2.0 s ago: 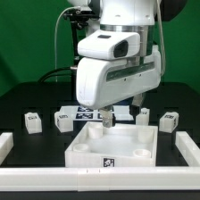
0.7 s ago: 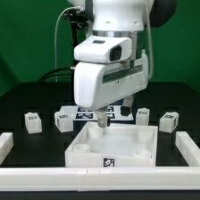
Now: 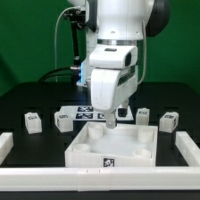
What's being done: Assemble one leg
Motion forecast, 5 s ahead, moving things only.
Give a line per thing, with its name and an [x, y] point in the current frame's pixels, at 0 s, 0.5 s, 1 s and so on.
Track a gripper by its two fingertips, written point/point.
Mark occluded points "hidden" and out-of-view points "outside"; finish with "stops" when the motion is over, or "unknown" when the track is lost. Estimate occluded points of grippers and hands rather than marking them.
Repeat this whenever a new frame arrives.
white square tabletop: [114, 146] [114, 146] [114, 146] [113, 145] [116, 146] [129, 151] [143, 152] stops
robot gripper: [112, 128]/[123, 117] [117, 133]/[124, 123] [117, 137]/[123, 127] [120, 133]/[121, 131] [121, 134]/[122, 131] [126, 138]/[126, 136] [136, 139]/[135, 137] [136, 144]/[134, 134] [136, 146]/[133, 133] [135, 131]/[133, 120] [130, 121]/[141, 111]

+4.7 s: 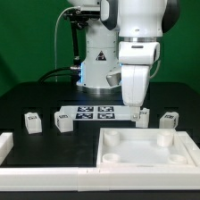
robot gripper: [135, 121]/[134, 111] [127, 121]/[145, 112] [127, 119]/[159, 114] [140, 115]/[174, 116] [145, 112]/[178, 115] [142, 111]/[175, 114] [144, 111]/[175, 115] [146, 113]/[176, 117] [150, 115]/[181, 118] [156, 117]/[187, 120] [157, 119]/[181, 122]

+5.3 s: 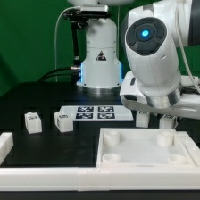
white table leg with tags: [167, 122] [167, 122] [170, 106] [173, 103] [169, 104] [183, 100] [176, 98] [159, 98] [164, 107] [177, 127] [180, 126]
robot gripper: [161, 121]/[174, 122] [161, 121]/[174, 122] [163, 108]/[177, 109] [166, 105]/[181, 107] [161, 102]/[178, 102] [173, 99]/[192, 95] [164, 97]/[184, 93] [147, 96]/[169, 93] [152, 106]/[174, 103] [163, 126]/[186, 123] [167, 126]/[190, 122]

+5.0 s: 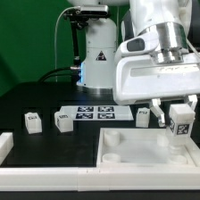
white table leg with tags: [180, 126] [179, 128] [184, 133] [181, 138] [178, 138] [178, 138] [177, 138] [178, 138] [178, 139] [179, 139] [180, 140]
robot gripper: [167, 126]/[190, 122] [166, 128]/[189, 124] [171, 132]/[194, 128] [167, 137]/[193, 132] [163, 138]/[193, 132] [160, 138]/[195, 132] [157, 139]/[198, 132] [160, 142]/[198, 134] [163, 141]/[198, 132] [165, 140]/[198, 130] [169, 140]/[196, 131]

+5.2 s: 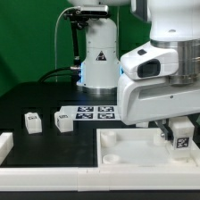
robot gripper: [170, 140]/[194, 132] [172, 138]/[193, 133] [170, 133]/[193, 137] [172, 131]/[188, 142] [170, 130]/[193, 146] [163, 131]/[198, 142] [162, 134]/[198, 136] [164, 137]/[198, 133] [166, 138]/[193, 132] [169, 135]/[191, 136] [173, 131]/[192, 141]

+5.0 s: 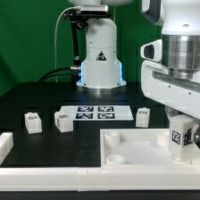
robot gripper: [173, 131]/[192, 141] [170, 127]/[198, 146] [165, 130]/[198, 138] [162, 136]/[198, 131] [165, 137]/[197, 130] [170, 136]/[193, 133] [171, 133]/[195, 137] [173, 132]/[194, 141] [172, 130]/[195, 144] [166, 132]/[198, 142] [161, 136]/[198, 137]

